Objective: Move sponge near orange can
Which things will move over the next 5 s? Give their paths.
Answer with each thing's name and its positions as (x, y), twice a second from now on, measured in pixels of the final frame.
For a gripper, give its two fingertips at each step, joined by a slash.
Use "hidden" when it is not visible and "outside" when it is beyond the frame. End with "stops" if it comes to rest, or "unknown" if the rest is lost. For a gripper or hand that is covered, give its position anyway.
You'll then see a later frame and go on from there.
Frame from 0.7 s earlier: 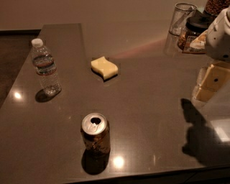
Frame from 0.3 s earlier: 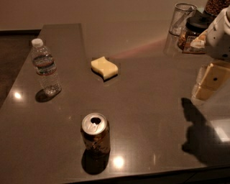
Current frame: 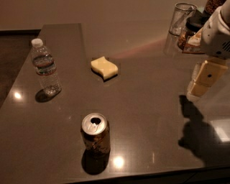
yellow sponge: (105, 69) (105, 69) (105, 69) (105, 69) (105, 69) (105, 69) (107, 70) (109, 71) (119, 77) (130, 85) (132, 98)
robot gripper: (192, 99)/(195, 75) (174, 89)/(178, 68) (152, 84)/(156, 63) (129, 82)/(134, 62) (113, 81)/(119, 61) (106, 81)/(112, 62) (107, 80)/(112, 66) (108, 79)/(112, 69) (119, 85)/(121, 75) (132, 94)/(134, 84) (135, 107)/(136, 96)

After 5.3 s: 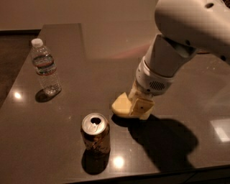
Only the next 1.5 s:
yellow sponge: (132, 107) (124, 115) (123, 118) (124, 120)
robot gripper: (135, 117)/(135, 105) (128, 125)/(129, 113) (127, 129)/(128, 116) (127, 131)/(128, 118)

